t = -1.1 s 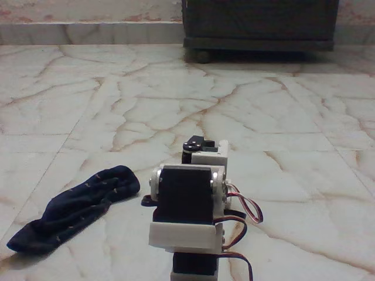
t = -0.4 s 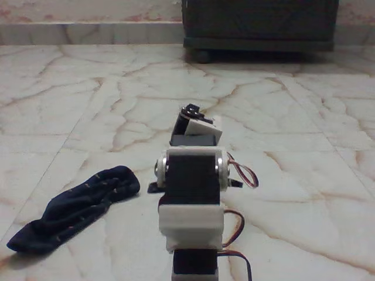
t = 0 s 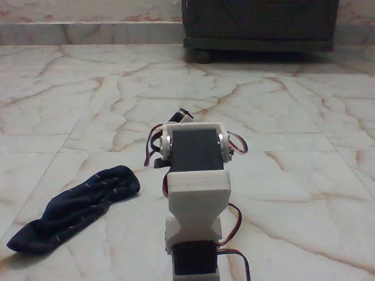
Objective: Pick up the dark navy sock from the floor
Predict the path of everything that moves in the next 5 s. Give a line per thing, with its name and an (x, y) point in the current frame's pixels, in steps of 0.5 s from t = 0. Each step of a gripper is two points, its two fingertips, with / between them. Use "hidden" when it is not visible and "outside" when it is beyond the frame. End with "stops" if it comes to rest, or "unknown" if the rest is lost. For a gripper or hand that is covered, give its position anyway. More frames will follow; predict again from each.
dark navy sock: (76, 209) (76, 209) (76, 209) (76, 209) (75, 209) (74, 210) (94, 208) (153, 177) (210, 165) (223, 163) (229, 159)
gripper: (188, 156)/(188, 156) (145, 194)/(145, 193) (111, 208)/(105, 202) (77, 223)/(71, 217) (71, 244)/(66, 238) (66, 241)/(65, 240) (94, 233)/(94, 233) (157, 181)/(157, 181) (213, 160)/(213, 160) (217, 159)/(217, 159) (222, 136)/(222, 136)

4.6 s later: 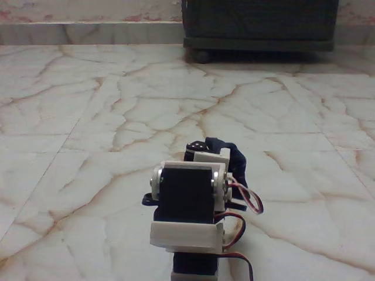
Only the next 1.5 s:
dark navy sock: (226, 163) (229, 159) (232, 155) (236, 150)
gripper: (217, 156)/(217, 156) (226, 134)/(226, 134) stops

